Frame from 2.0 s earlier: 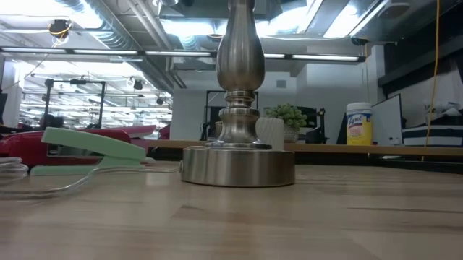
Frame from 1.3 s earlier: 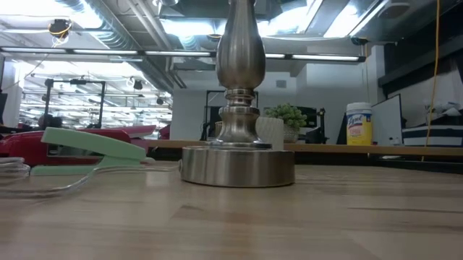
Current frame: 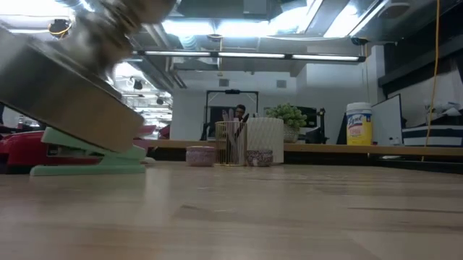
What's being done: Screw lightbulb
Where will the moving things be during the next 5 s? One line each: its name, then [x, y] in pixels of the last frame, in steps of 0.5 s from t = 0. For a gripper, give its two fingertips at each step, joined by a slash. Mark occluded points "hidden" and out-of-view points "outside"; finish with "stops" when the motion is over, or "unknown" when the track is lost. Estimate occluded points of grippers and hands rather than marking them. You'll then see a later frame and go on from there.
brushed metal table lamp: [87, 47] [26, 19] [20, 23] [66, 27] [134, 40] [170, 66] [169, 70] [100, 50] [123, 58] [174, 74] [229, 93]

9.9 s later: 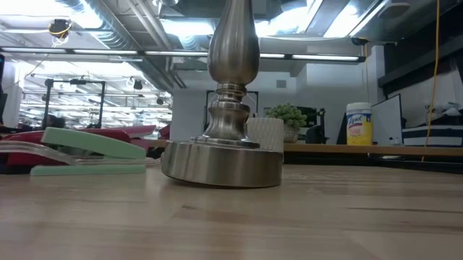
brushed metal table lamp: [229, 93] [229, 95] [230, 96] [231, 96] [231, 97] [229, 96] [245, 96] [273, 95] stops

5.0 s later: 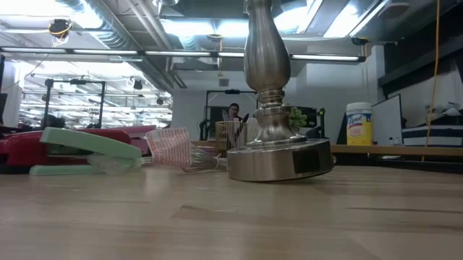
right gripper: outside outside outside outside outside outside outside [293, 47]/[285, 37] [293, 97]/[283, 91] [297, 144]/[286, 141] [300, 163]/[289, 161]

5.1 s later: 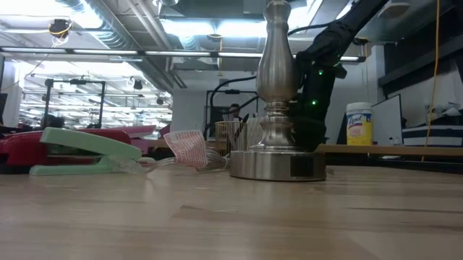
left gripper: outside outside outside outside outside outside outside [185, 51]/[162, 9] [174, 75]/[162, 47] [164, 98]/[162, 86] [145, 104]/[141, 92]
right gripper: [300, 165]/[290, 163] [297, 165]/[292, 163] [293, 149]/[288, 148] [295, 85]/[289, 82] [325, 28]/[321, 20] outside outside [343, 49]/[355, 23] [344, 65]/[356, 39] [346, 80]/[356, 56] [351, 69]/[364, 44]

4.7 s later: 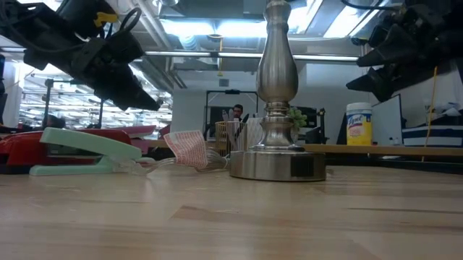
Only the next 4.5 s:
left gripper: [159, 108]/[162, 101] [135, 101]/[127, 87] [124, 90]/[111, 77] [122, 77]/[107, 69] [121, 63]/[103, 62] [120, 58]/[101, 59] stops
right gripper: [347, 86]/[357, 62] [355, 58]/[370, 32] [359, 48]/[375, 21] [359, 48]/[376, 21] [360, 49]/[376, 22] [360, 53]/[376, 27] stops

